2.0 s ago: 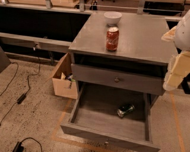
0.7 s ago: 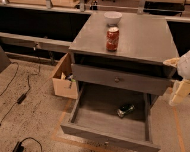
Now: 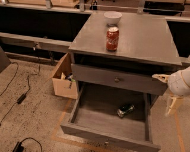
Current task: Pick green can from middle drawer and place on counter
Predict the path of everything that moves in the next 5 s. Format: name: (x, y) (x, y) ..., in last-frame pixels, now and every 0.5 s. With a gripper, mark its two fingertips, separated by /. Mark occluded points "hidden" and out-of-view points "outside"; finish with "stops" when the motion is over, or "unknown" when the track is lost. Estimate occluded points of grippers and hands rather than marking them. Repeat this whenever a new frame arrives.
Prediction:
robot gripper: (152, 76)/(167, 115) (147, 81)/(161, 118) (144, 85)/(158, 121) (140, 93)/(156, 125) (136, 98)/(151, 129) (132, 99)/(145, 128) (128, 98)/(140, 124) (126, 98)/(138, 125) (123, 99)/(136, 125) (121, 100)/(135, 125) (121, 99)/(135, 123)

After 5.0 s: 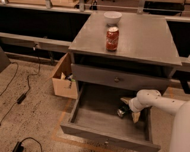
green can: (126, 110) (125, 110) (125, 111) (127, 112) (133, 113) (139, 115) (144, 111) (148, 102) (153, 90) (154, 89) (154, 78)
robot gripper: (121, 99)/(135, 123) (121, 100)/(133, 121) (121, 104)/(130, 119) (124, 107)/(130, 118) (130, 108)/(135, 120) (137, 108)/(141, 122) (142, 104)/(145, 119) (145, 93)/(151, 110) (149, 80)/(158, 97) (150, 79)/(159, 96) (149, 70)/(158, 86)

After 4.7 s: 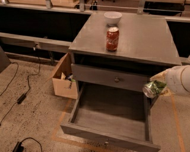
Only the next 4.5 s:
green can: (155, 88) (154, 74) (154, 59) (145, 51) (137, 44) (136, 43) (134, 42) (131, 44) (129, 43) (129, 43)
robot gripper: (150, 79)/(159, 95) (148, 65)/(157, 81) (147, 52)/(156, 67) (138, 45)/(147, 59) (132, 38)/(140, 52) (130, 37)/(138, 50) (129, 35)/(137, 49) (128, 30)/(139, 53) (128, 22)/(146, 56) (143, 12)/(158, 50)

